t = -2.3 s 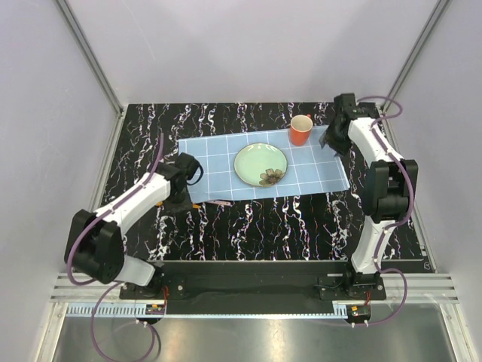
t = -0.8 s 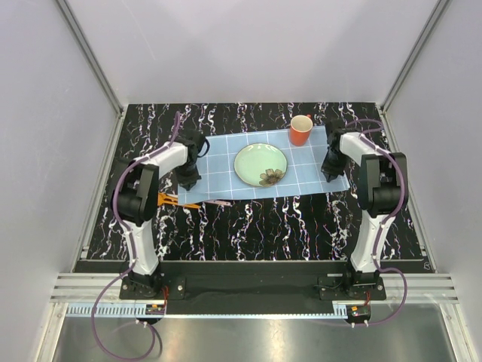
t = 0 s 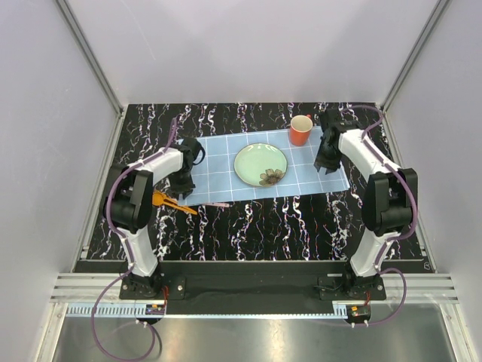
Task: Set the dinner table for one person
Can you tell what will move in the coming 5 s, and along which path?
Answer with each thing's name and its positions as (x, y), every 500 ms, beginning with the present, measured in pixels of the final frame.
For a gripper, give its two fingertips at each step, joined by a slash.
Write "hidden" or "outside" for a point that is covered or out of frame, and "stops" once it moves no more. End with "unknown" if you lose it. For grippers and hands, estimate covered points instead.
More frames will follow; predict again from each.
blue checked placemat: (262, 165) (262, 165) (262, 165) (262, 166) (261, 168) (259, 175) (258, 180) stops
green flower plate: (261, 164) (261, 164) (261, 164) (261, 165) (261, 167) (261, 175) (261, 179) stops
orange mug: (300, 130) (300, 130) (300, 130) (301, 131) (302, 133) (302, 142) (303, 149) stops
pink-handled knife: (206, 204) (206, 204) (206, 204) (206, 204) (206, 204) (203, 212) (202, 218) stops
robot's left gripper: (178, 198)/(183, 197) (180, 186)/(189, 185) (181, 186)/(191, 184) (187, 185)/(196, 183) (199, 190)/(199, 190) (196, 202)/(196, 202) (187, 209)/(188, 209) (183, 208)/(186, 208) (184, 203)/(187, 203) stops
robot's right gripper: (320, 171)/(326, 172) (315, 174)/(323, 176) (321, 168)/(336, 172) (326, 163)/(334, 165) (328, 169)/(328, 169) (327, 185)/(327, 185) (327, 189)/(328, 189) (335, 188)/(336, 188) (331, 183)/(332, 183) (330, 186)/(330, 186) (333, 183)/(333, 183)

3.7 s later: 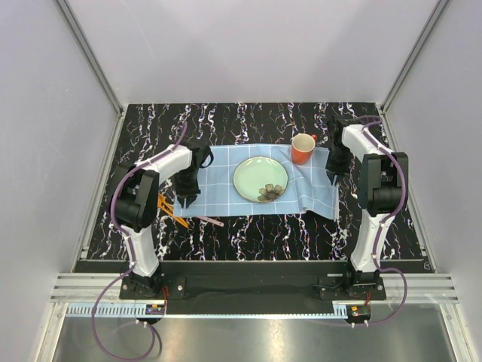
robot's left gripper: (183, 206)/(186, 206) (184, 203)/(187, 202) (183, 202)/(186, 201) (181, 203)/(184, 202) (182, 199)/(185, 199) (190, 178)/(194, 177) (190, 166)/(194, 165) (193, 166)/(193, 166) (193, 164)/(193, 164) (191, 167)/(198, 165) (197, 162)/(204, 159)
robot's right gripper: (333, 184)/(335, 184) (330, 186)/(330, 186) (331, 186)/(331, 186) (338, 177)/(338, 177) (341, 174)/(341, 174) (336, 164)/(337, 164) (331, 179)/(332, 179) (327, 179)/(327, 180) (325, 166)/(326, 166) (324, 164)/(325, 164) (322, 161)/(323, 161)

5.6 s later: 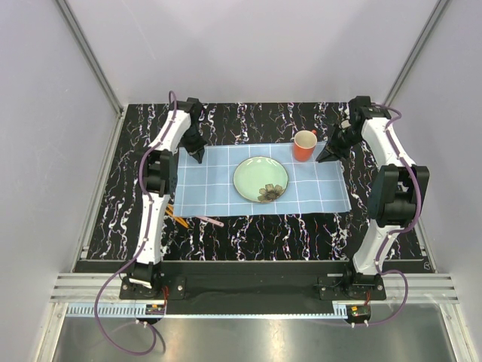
robot's left gripper: (200, 162)/(200, 162) (199, 162)/(199, 162) (206, 158)/(206, 158) (209, 157)/(210, 157) (200, 165)/(202, 164) (195, 175)/(197, 174) (196, 173)/(197, 173) stops
robot's right gripper: (317, 160)/(318, 160) (317, 162)/(318, 163) (316, 165)/(317, 166) (316, 168)/(317, 168) (317, 177)/(318, 178) (324, 188)/(327, 190) (332, 193)/(334, 194) (336, 196)/(336, 196) (339, 200)/(339, 200) (341, 204)/(341, 204) (337, 208)/(337, 208)

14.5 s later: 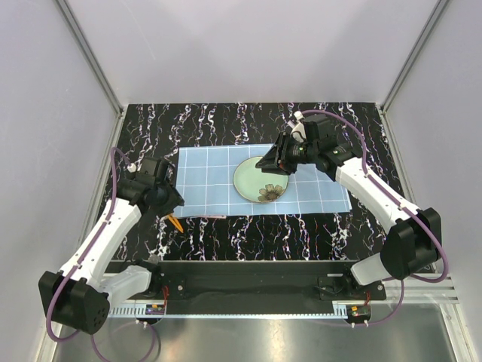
robot's left gripper: (173, 209)/(182, 203) (173, 210)/(182, 203) (173, 210)/(182, 203) (168, 216)/(176, 210) (169, 207)/(177, 201) (164, 207)/(173, 202) (165, 206)/(173, 201) (164, 207)/(171, 202) (167, 203)/(174, 199) (165, 206)/(173, 202) (165, 209)/(172, 205)
robot's right gripper: (257, 166)/(262, 169) (257, 166)/(262, 169) (257, 166)/(262, 170) (258, 167)/(263, 171) (261, 170)/(266, 174) (263, 170)/(268, 173) (264, 168)/(270, 172) (266, 167)/(272, 171) stops

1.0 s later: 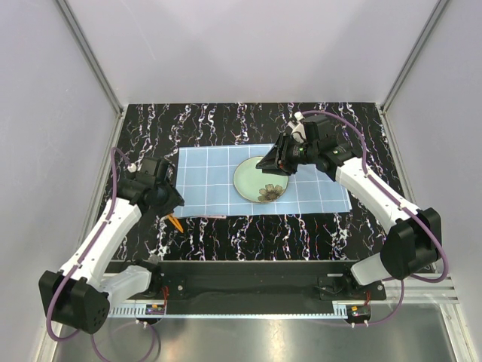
robot's left gripper: (173, 210)/(182, 203) (168, 216)/(176, 210) (169, 207)/(177, 201) (164, 207)/(173, 202) (165, 206)/(173, 201) (164, 207)/(171, 202) (167, 203)/(174, 199) (165, 206)/(173, 202) (165, 209)/(172, 205) (165, 210)/(172, 206) (167, 211)/(170, 209)
robot's right gripper: (257, 166)/(262, 170) (258, 167)/(263, 171) (261, 170)/(266, 174) (263, 170)/(268, 173) (264, 168)/(270, 172) (266, 167)/(272, 171) (267, 165)/(273, 169) (268, 164)/(274, 169) (269, 164)/(274, 169) (272, 166)/(278, 171) (273, 166)/(279, 171)

